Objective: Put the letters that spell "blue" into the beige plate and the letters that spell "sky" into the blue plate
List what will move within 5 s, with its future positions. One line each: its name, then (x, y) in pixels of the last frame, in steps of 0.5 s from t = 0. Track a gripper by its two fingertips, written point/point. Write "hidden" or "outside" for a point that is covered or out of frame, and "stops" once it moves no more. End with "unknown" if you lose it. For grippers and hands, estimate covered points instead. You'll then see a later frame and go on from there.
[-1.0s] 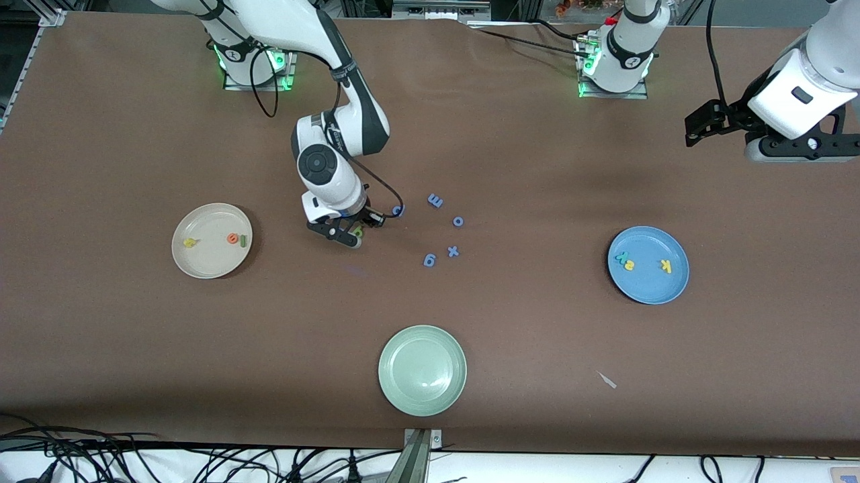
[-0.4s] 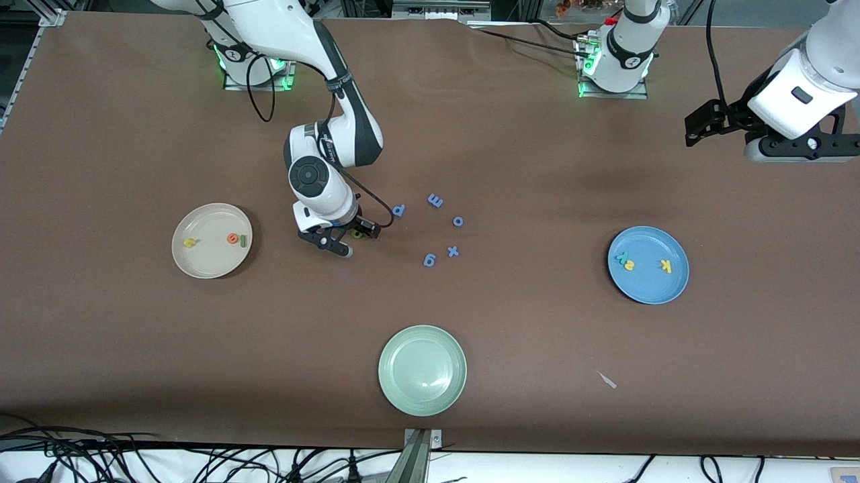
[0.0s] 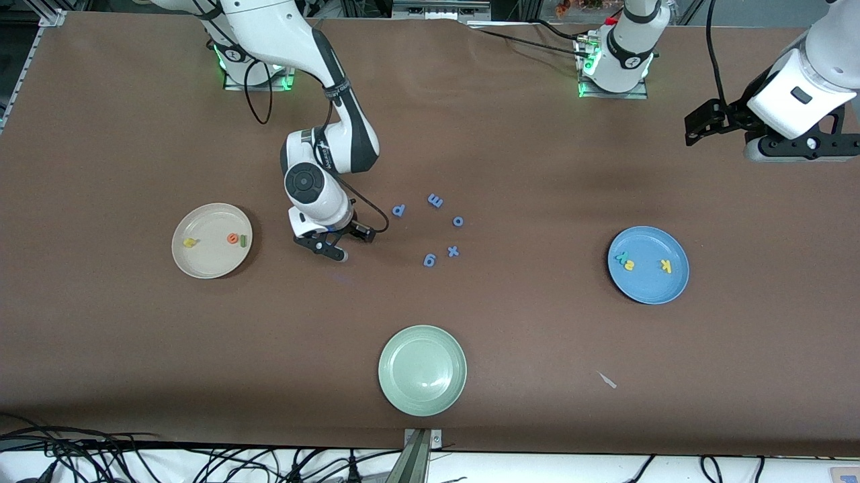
robot's right gripper: (341, 229)/(365, 239) (343, 231)/(363, 239) (344, 230)/(365, 239) (348, 231)/(363, 237) (351, 233)/(361, 237) (340, 235)/(350, 237) (255, 239)/(266, 239) (223, 231)/(234, 230) (212, 235)/(244, 231) (212, 229)/(251, 225) (209, 216)/(253, 213)

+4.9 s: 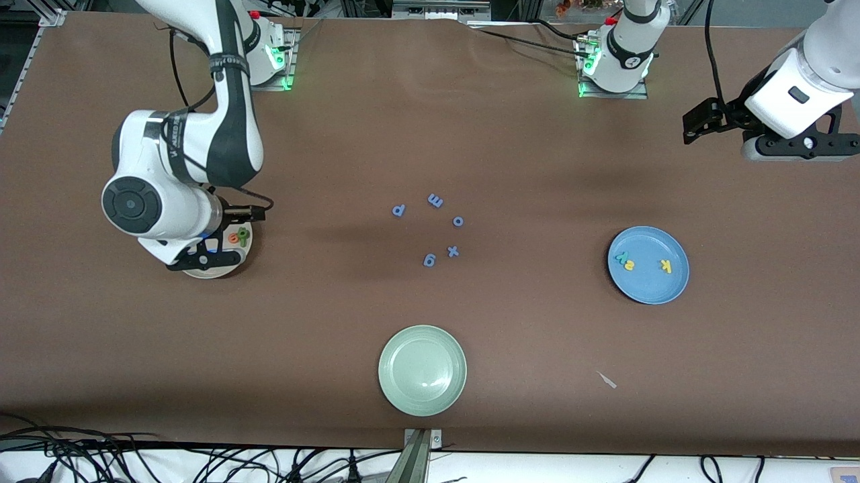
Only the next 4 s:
robot's right gripper: (211, 220)/(254, 217) (203, 198)/(249, 196) (165, 185)/(215, 182) (119, 179)/(170, 179) (108, 179)/(159, 181) (85, 179)/(136, 184) (85, 184)/(135, 189) stops

